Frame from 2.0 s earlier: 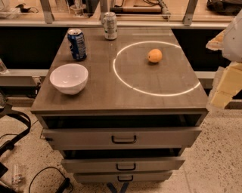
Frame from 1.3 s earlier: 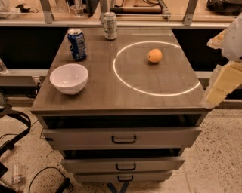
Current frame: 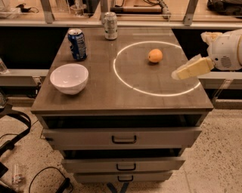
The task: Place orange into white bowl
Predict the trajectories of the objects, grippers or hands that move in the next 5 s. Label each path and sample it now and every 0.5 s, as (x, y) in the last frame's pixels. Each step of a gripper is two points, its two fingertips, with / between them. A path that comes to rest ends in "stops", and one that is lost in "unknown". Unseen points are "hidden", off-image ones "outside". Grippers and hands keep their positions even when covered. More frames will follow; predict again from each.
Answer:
orange: (155, 56) (155, 56) (155, 56) (155, 56) (155, 56) (155, 56) (155, 56) (154, 56) (153, 55) (152, 52) (152, 42)
robot gripper: (173, 76)/(202, 35) (169, 75)/(198, 36) (160, 72)/(187, 36) (147, 68)/(171, 38) (141, 66)/(163, 38) (140, 64)/(160, 40) (142, 64)/(160, 44) (143, 61)/(153, 49) (143, 60)/(151, 51) (142, 57)/(150, 47) (143, 46)/(150, 37)

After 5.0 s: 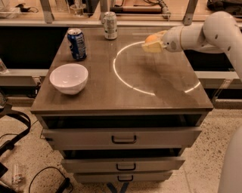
orange: (152, 42) (151, 33) (146, 29) (129, 32) (114, 32) (111, 34) (101, 38) (83, 43) (69, 48) (60, 57) (58, 63)
robot gripper: (143, 46)/(150, 37) (140, 38)/(149, 28) (134, 34)/(143, 24) (117, 37)/(126, 27) (101, 37)/(111, 27) (99, 40)/(108, 29) (88, 44)/(99, 32) (69, 50)/(80, 37) (56, 55)/(67, 41) (48, 65)/(57, 51) (46, 71)/(55, 57)

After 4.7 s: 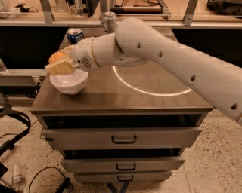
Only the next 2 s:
orange: (58, 61) (57, 65) (56, 66) (59, 70) (70, 81)
robot gripper: (46, 68)/(55, 54) (46, 72)/(55, 58) (45, 74)/(54, 59) (42, 77)/(55, 57) (39, 88)/(61, 51)

